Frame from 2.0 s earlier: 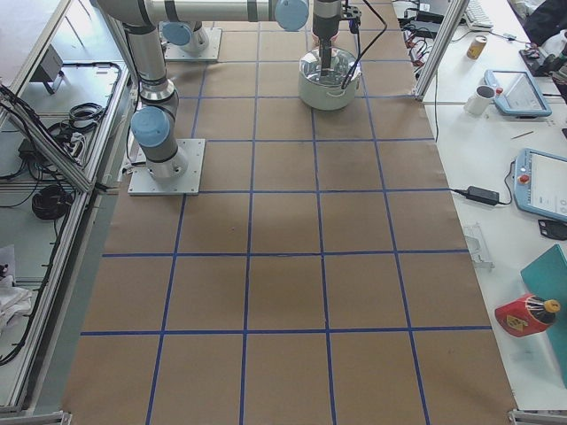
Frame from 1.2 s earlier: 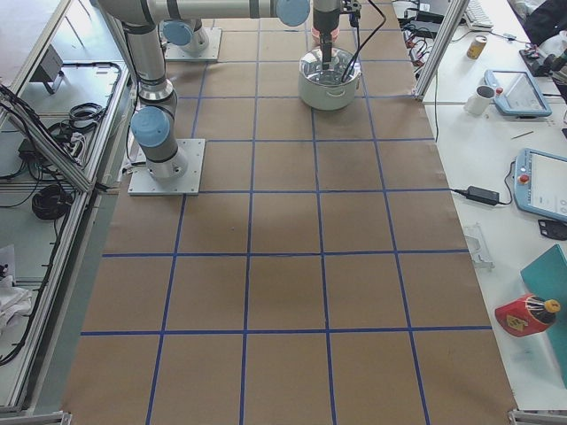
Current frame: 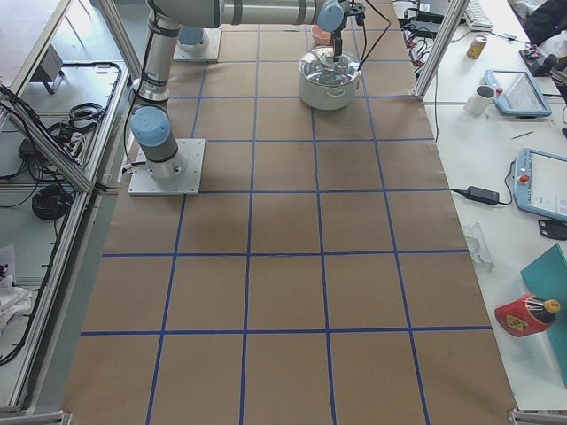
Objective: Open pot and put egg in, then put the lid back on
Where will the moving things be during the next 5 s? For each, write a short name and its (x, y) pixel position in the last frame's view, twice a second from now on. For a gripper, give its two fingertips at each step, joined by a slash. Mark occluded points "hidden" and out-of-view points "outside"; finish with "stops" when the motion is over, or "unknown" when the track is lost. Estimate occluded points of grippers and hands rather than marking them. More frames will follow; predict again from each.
robot's left gripper: outside/(323, 1) (328, 5)/(326, 14) (330, 11)/(329, 21) (330, 16)/(329, 26) (328, 25)/(327, 34) (326, 30)/(324, 39) (327, 32)/(326, 41) (326, 36)/(325, 42) (326, 37)/(325, 42) (327, 35)/(327, 40) (328, 32)/(328, 37)

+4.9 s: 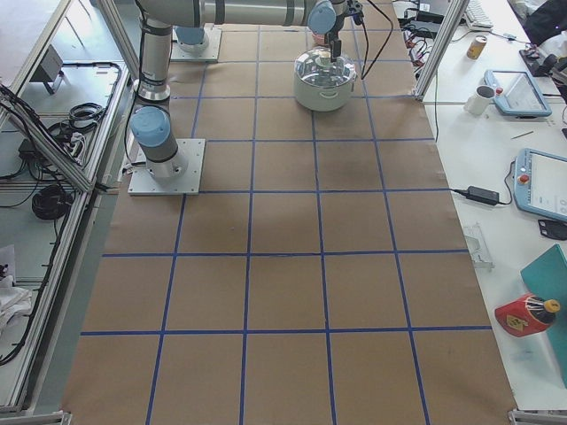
glass pot lid: (325, 67) (325, 67) (325, 67) (325, 67) (324, 67) (322, 66) (321, 72) (323, 84) (323, 92) (323, 90) (324, 87)
robot's left gripper: (328, 33)/(328, 38) (328, 23)/(328, 29) (328, 19)/(328, 25) (328, 19)/(328, 25) (328, 19)/(328, 25) (329, 18)/(329, 24) (329, 29)/(329, 34) (322, 51)/(322, 57) (325, 66)/(326, 72) (325, 75)/(325, 81) (325, 77)/(325, 83)
robot's right gripper: (328, 45)/(333, 62) (328, 46)/(333, 63) (326, 52)/(331, 67) (324, 54)/(327, 66) (323, 53)/(325, 61) (318, 48)/(321, 57) (325, 63)/(327, 73) (325, 75)/(328, 86) (323, 76)/(326, 87) (323, 75)/(325, 86) (323, 70)/(326, 82)

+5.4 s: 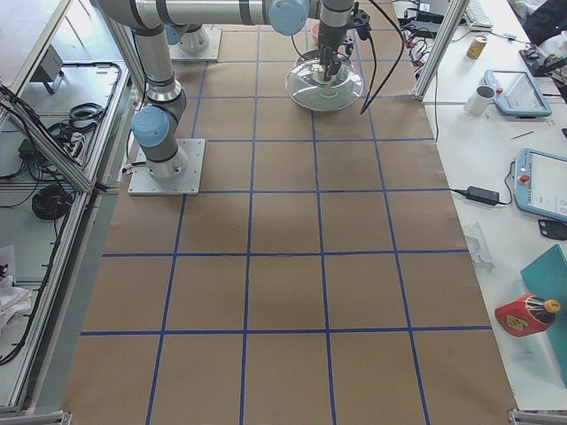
glass pot lid: (324, 84) (325, 83) (326, 83) (326, 78) (322, 63) (321, 60) (321, 61) (322, 62) stops
robot's left gripper: (324, 78)/(325, 85) (326, 71)/(327, 81) (333, 52)/(334, 62) (322, 10)/(323, 21) outside outside outside outside outside stops
robot's right gripper: (323, 69)/(327, 80) (324, 67)/(328, 79) (325, 67)/(329, 79) (325, 64)/(329, 75) (321, 50)/(326, 59) (317, 46)/(323, 55) (318, 49)/(324, 57) (319, 52)/(326, 61) stops

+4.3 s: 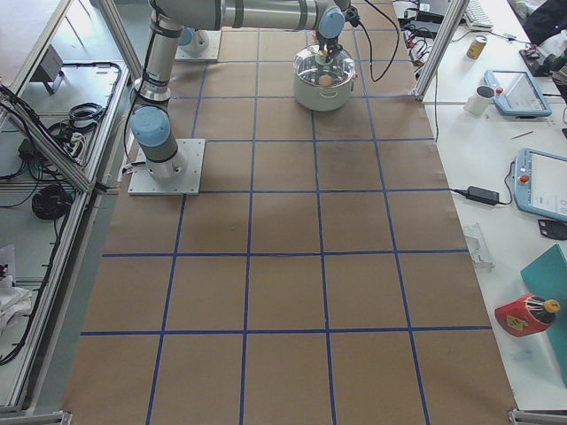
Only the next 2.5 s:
robot's right gripper: (321, 54)/(327, 62) (321, 55)/(327, 64) (321, 56)/(327, 65) (320, 49)/(331, 64) (316, 43)/(327, 59) (326, 61)/(332, 78)

